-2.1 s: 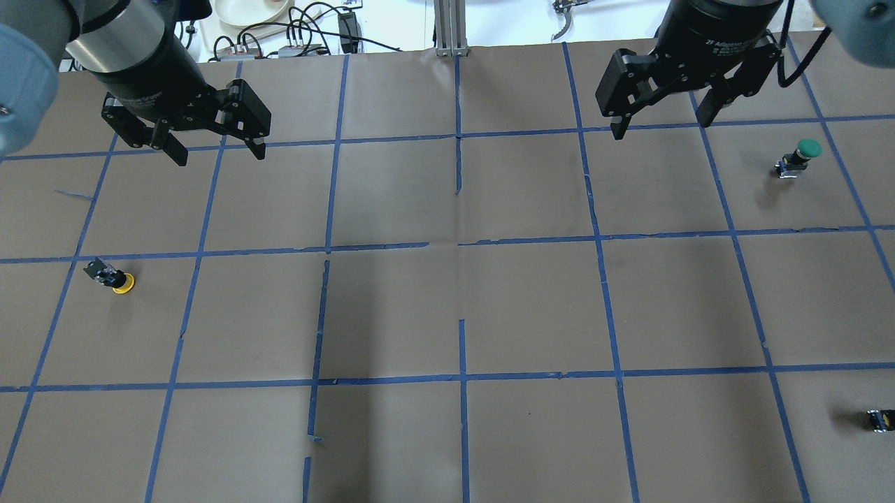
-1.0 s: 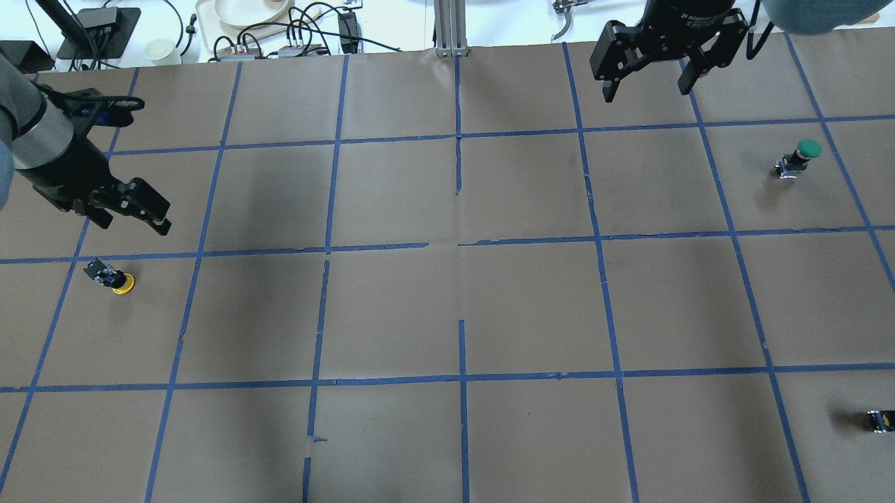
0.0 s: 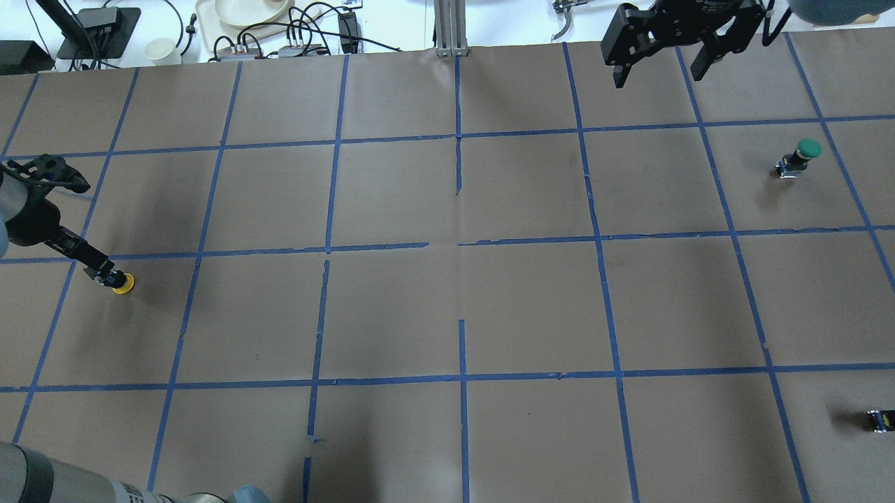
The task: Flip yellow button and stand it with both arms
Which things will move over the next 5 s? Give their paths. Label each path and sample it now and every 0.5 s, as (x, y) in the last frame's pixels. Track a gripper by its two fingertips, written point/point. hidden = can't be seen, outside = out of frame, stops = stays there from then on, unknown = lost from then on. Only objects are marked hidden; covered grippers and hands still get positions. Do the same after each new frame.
yellow push button: (110, 277) (110, 276) (113, 274) (150, 255) (188, 236) (275, 197) (370, 155) (435, 118) (440, 100) (439, 89) (439, 89)
robot's left gripper: (80, 255)/(114, 275) (90, 262)/(120, 284) (98, 266)/(111, 277) (107, 248)/(120, 259) (166, 232)/(179, 237) (279, 202)/(286, 197) (384, 159)/(388, 141) (436, 134)/(437, 102) (441, 114)/(441, 76) (440, 107)/(440, 69) (441, 107)/(440, 69)
robot's right gripper: (622, 92)/(694, 86) (639, 129)/(713, 125) (652, 135)/(731, 132) (655, 133)/(736, 129) (657, 144)/(739, 140) (656, 117)/(738, 121) (696, 129)/(773, 153) (674, 137)/(736, 195) (602, 125)/(651, 204) (510, 122)/(548, 207) (499, 75)/(522, 162)

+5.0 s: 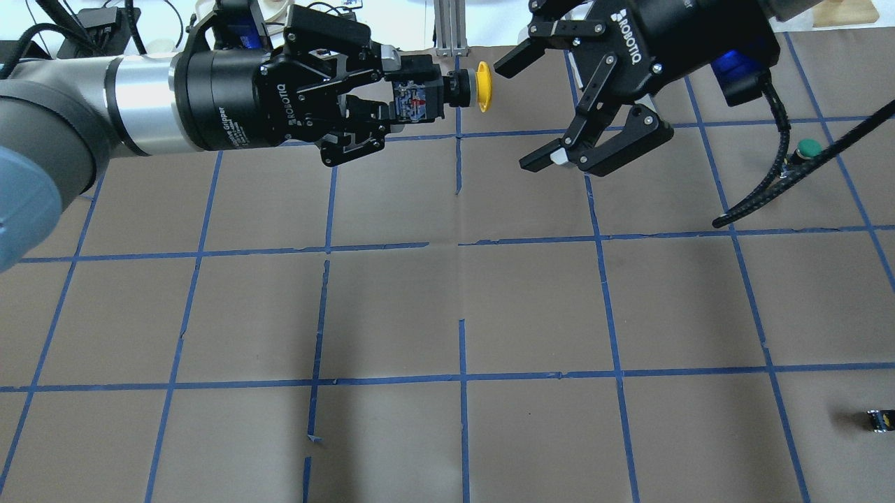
yellow push button: (439, 89) (440, 91) (440, 93) (439, 95) (438, 94) (440, 95) (521, 151) (580, 203) (638, 255) (698, 257) (759, 258)
robot's left gripper: (441, 107)/(440, 69) (441, 108)/(441, 71) (441, 108)/(441, 71) (441, 108)/(441, 71) (436, 120)/(435, 57) (428, 132)/(429, 55) (400, 174)/(424, 124) (333, 213)/(376, 192) (253, 215)/(308, 212) (199, 151)/(262, 160) (208, 143)/(273, 144)
robot's right gripper: (499, 76)/(522, 163) (488, 65)/(510, 154) (459, 72)/(481, 159) (456, 84)/(470, 143) (456, 88)/(467, 131) (469, 87)/(483, 129) (526, 127)/(553, 160) (596, 201)/(631, 210) (625, 237)/(655, 229) (671, 238)/(689, 220) (752, 238)/(760, 215)

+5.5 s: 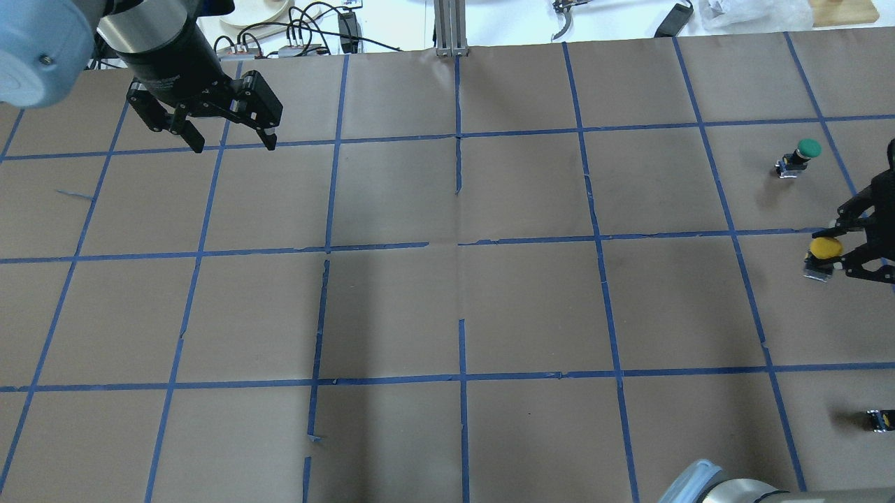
yellow push button: (822, 258) (846, 271) (846, 287) (859, 289) (852, 293) stops
robot's left gripper: (204, 148)/(271, 145) (204, 150)/(271, 147) (205, 150)/(271, 147) (203, 147)/(270, 143) (195, 142)/(263, 140) stops
robot's right gripper: (817, 260)/(815, 236) (848, 277)/(843, 253) (848, 292)/(842, 267) (863, 294)/(857, 269) (864, 297)/(857, 260) outside/(888, 221) outside (803, 104)/(818, 54) (700, 82)/(742, 47) (656, 97)/(722, 69) (619, 104)/(693, 96)

